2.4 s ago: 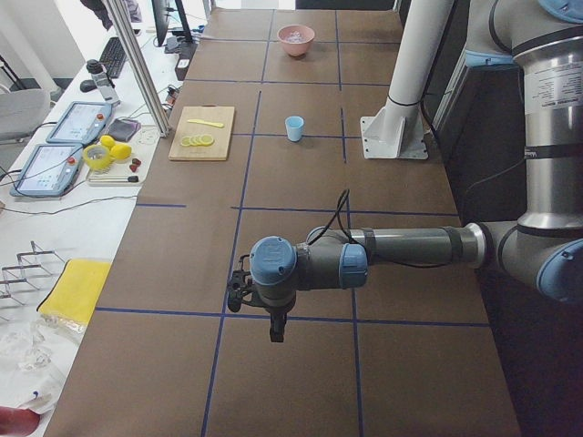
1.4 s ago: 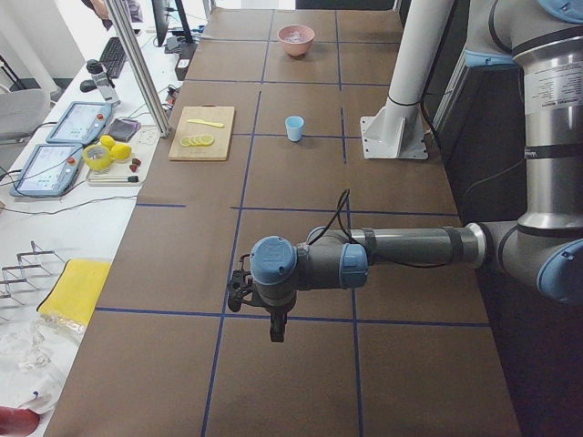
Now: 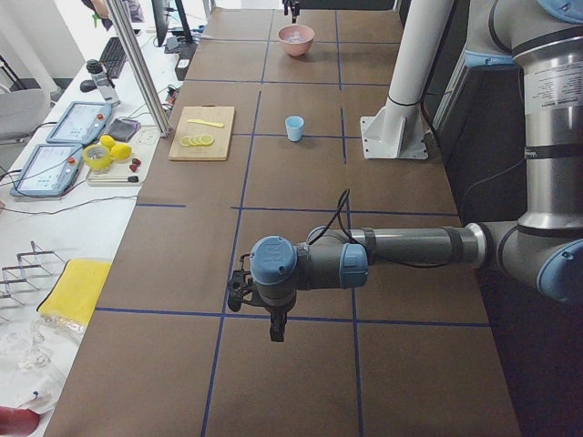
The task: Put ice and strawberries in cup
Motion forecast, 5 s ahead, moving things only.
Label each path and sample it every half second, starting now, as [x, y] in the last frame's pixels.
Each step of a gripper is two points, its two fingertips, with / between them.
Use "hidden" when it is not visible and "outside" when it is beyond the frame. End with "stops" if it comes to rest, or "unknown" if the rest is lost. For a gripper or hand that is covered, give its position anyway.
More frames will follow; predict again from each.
robot's right gripper: [297, 29]/[289, 22] [296, 37]/[287, 30] [298, 40]/[286, 34] [303, 39]/[288, 36] [306, 42]/[291, 39] [307, 43]/[292, 41] [306, 44]/[293, 43] [305, 45]/[294, 44] [301, 45]/[298, 45] [301, 43]/[297, 43] [301, 36]/[297, 36]

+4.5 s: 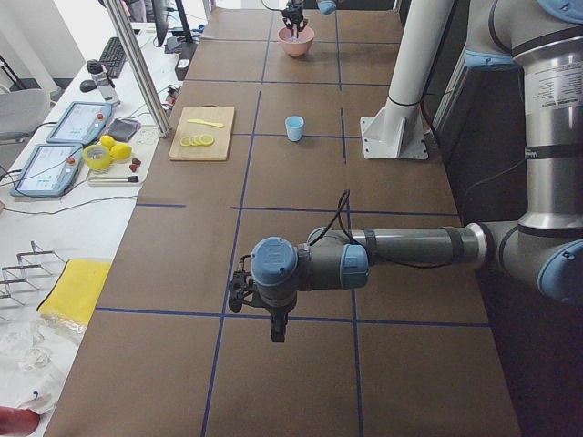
clear ice cube: [295, 37] [295, 32] [295, 26] [294, 24] [289, 32] [284, 41] [280, 51] [286, 73] [290, 88] [293, 102] [297, 116]
robot's right gripper: [301, 44]/[297, 43] [301, 37]/[297, 36] [299, 33]/[296, 31] [298, 29]/[298, 28] [293, 30]/[293, 29] [283, 40]/[283, 38] [285, 57]/[284, 55] [290, 77]/[290, 75] [293, 100]/[294, 97] [299, 115]/[299, 112] [302, 118]/[302, 115]

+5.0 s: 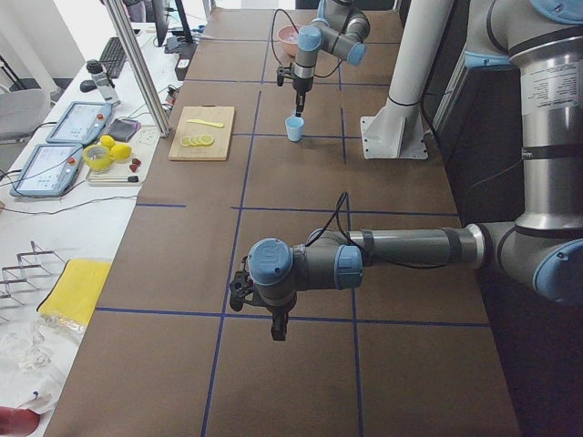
robot's right gripper: [302, 118]/[302, 115] [302, 120]/[301, 109] [299, 109]/[298, 97] [298, 80]/[294, 69] [293, 55]/[288, 46] [299, 33]/[293, 26] [303, 30]/[297, 23] [301, 37]/[295, 29] [299, 42]/[294, 35] stops

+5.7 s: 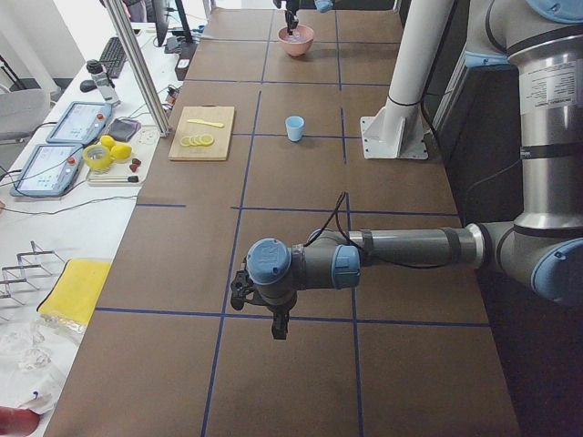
clear ice cube: [291, 35] [288, 38] [285, 42] [283, 46] [286, 66] [290, 86] [294, 107] hidden hidden hidden hidden
robot's right gripper: [294, 41]/[293, 40] [292, 28]/[291, 26] [287, 22]/[287, 21] [285, 50]/[285, 48] [292, 75]/[292, 73] [294, 100]/[295, 98] [297, 110]/[297, 107] [297, 112]/[298, 106] [297, 112]/[298, 100] [295, 101]/[296, 90] [295, 69]/[292, 59]

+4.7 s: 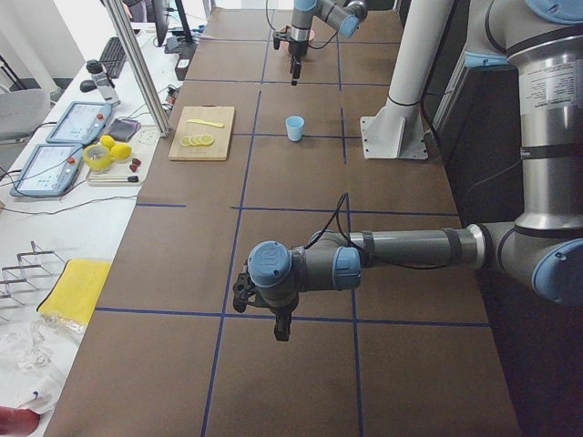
robot's right gripper: [297, 87]/[295, 77] [293, 56]/[289, 46] [295, 30]/[289, 22] [302, 16]/[295, 8] [300, 20]/[293, 13] [300, 28]/[294, 21] [301, 36]/[294, 28] [302, 40]/[295, 33] [302, 43]/[296, 36] [302, 44]/[297, 37] [300, 43]/[297, 41]

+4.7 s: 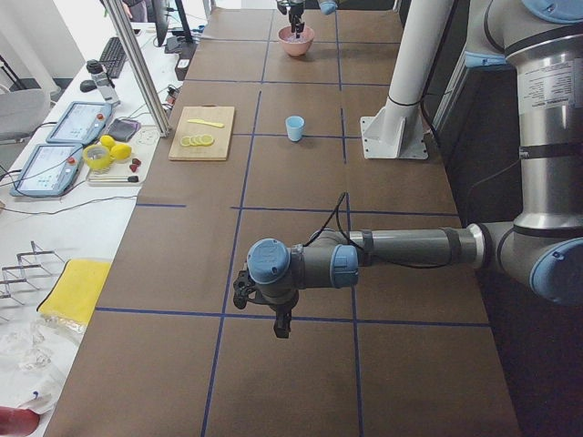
clear ice cube: [298, 38] [296, 34] [293, 34] [288, 43] [286, 58] [290, 84] [292, 99] [295, 110] [296, 116] hidden hidden
robot's right gripper: [302, 44]/[297, 39] [299, 42]/[297, 40] [297, 35]/[295, 32] [290, 39]/[290, 37] [286, 65]/[286, 62] [290, 87]/[291, 84] [295, 111]/[296, 108] [299, 116]/[299, 113] [298, 117]/[299, 109] [296, 116]/[298, 104] [286, 107]/[288, 96]

